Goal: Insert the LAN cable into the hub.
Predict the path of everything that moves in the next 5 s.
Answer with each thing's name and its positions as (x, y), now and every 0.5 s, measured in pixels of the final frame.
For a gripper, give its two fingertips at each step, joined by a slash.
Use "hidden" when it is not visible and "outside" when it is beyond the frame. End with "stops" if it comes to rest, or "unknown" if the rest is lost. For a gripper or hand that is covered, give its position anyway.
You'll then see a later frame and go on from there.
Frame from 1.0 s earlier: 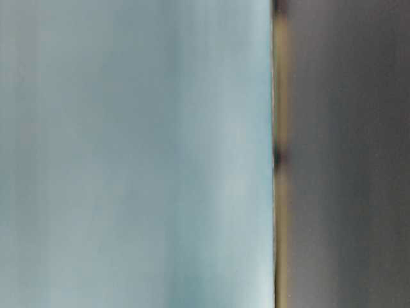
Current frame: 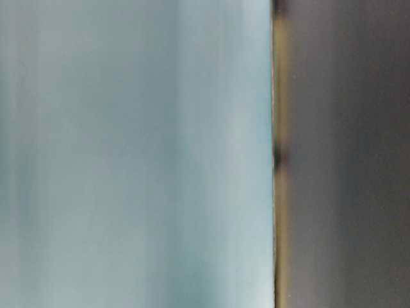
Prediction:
grey USB hub: hidden hidden hidden hidden hidden (398, 241) (382, 255) (381, 259) (377, 258) (366, 246) (369, 249)
left gripper: outside outside (360, 288)/(388, 306) (403, 271)/(408, 287) (409, 268)/(409, 283) (392, 260)/(409, 268) (372, 272)/(397, 284) (371, 278)/(396, 290) (369, 277)/(394, 291) (356, 253)/(380, 266) (359, 257)/(383, 270)
right gripper: outside outside (230, 36)/(244, 13) (232, 35)/(243, 15) (236, 31)/(248, 10) (303, 56)/(327, 37) (392, 95)/(398, 78) (409, 105)/(409, 93) (409, 107)/(409, 102) (383, 133)/(397, 129) (387, 135)/(401, 131)

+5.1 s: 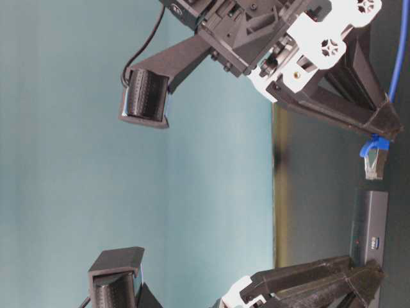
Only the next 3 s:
grey USB hub: (370, 250) (367, 248) (372, 244) (377, 241) (382, 239) (387, 239) (387, 238)
blue LAN cable: (389, 105) (389, 109) (392, 113) (395, 117) (398, 127) (400, 145) (401, 155)
left gripper: (360, 257)/(384, 271) (359, 252)/(382, 265) (364, 245)/(387, 258) (370, 238)/(393, 252) (374, 234)/(397, 248) (378, 233)/(401, 247) (378, 228)/(401, 243)
right gripper: (388, 135)/(402, 132) (387, 142)/(401, 139) (392, 139)/(404, 135) (396, 136)/(408, 132) (402, 136)/(409, 132) (408, 141)/(409, 136) (409, 146)/(409, 141)

